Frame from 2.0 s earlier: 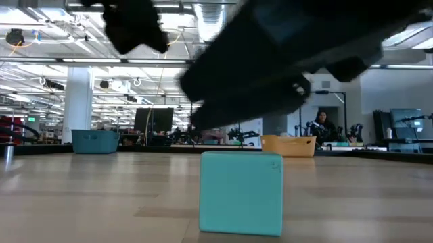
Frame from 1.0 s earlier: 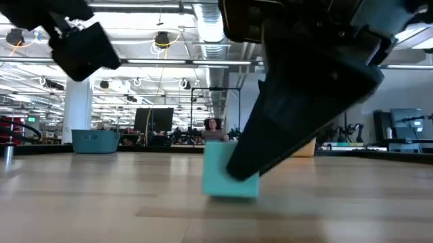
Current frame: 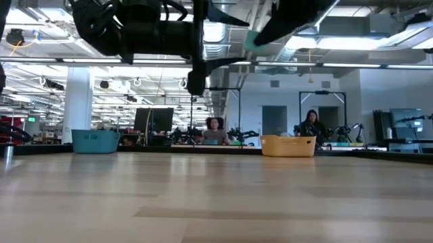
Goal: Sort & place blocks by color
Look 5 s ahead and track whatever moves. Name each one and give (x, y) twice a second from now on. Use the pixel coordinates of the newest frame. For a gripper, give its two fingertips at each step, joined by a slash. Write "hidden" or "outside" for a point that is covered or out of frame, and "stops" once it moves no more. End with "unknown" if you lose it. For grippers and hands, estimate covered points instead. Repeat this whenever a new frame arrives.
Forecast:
teal cube block: (255, 42) (250, 54) (247, 61) (246, 65) (249, 66) (250, 65) (250, 64) (243, 76) (240, 95) (266, 110) (279, 125)
robot's left gripper: (247, 56)/(250, 25) (248, 68)/(252, 47) (247, 62)/(247, 52) (254, 60)/(254, 60) (249, 68)/(250, 60) (251, 77)/(252, 56) (256, 70)/(258, 58) (256, 69)/(257, 61) (242, 101)/(245, 95) (271, 112)/(274, 104) (276, 121)/(283, 107)
robot's right gripper: (256, 42)/(255, 44) (250, 58)/(251, 56) (243, 62)/(244, 61) (246, 67)/(248, 65) (251, 70)/(253, 69) (251, 64)/(253, 62) (249, 63)/(251, 61) (249, 64)/(252, 62) (260, 74)/(270, 78) (275, 62)/(286, 67) (285, 63)/(298, 69)

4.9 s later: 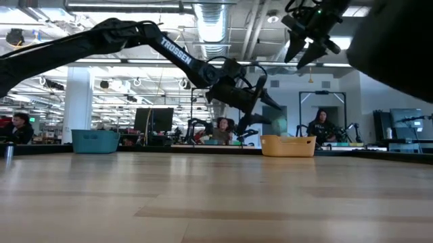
robot's left gripper: (277, 121)/(283, 109) (271, 83)/(275, 74) (241, 43)/(242, 41) (204, 22)/(204, 22) (155, 35)/(155, 35) (137, 52)/(137, 52) (125, 58)/(125, 58) (120, 66)/(120, 66) (120, 69)/(120, 69) (115, 63)/(115, 63) (108, 47)/(108, 47)
robot's right gripper: (284, 62)/(297, 68) (283, 54)/(293, 60) (291, 28)/(291, 34) (287, 15)/(287, 15) (297, 16)/(296, 16) (323, 16)/(323, 16) (330, 45)/(330, 45) (337, 57)/(337, 57) (345, 56)/(344, 56) (349, 50)/(348, 50) (350, 51)/(349, 52)

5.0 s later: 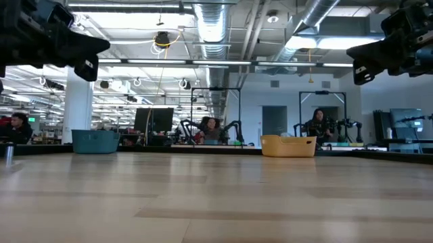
robot's left gripper: (108, 47)/(108, 47) (110, 51)/(110, 51) (118, 49)/(118, 49) (118, 38)/(118, 38) (119, 42)/(119, 42) (119, 53)/(119, 53) (119, 64)/(119, 64) stops
robot's right gripper: (350, 51)/(349, 52) (350, 50)/(348, 51) (343, 52)/(342, 52) (353, 41)/(352, 41) (353, 41)/(353, 41) (353, 51)/(349, 54) stops

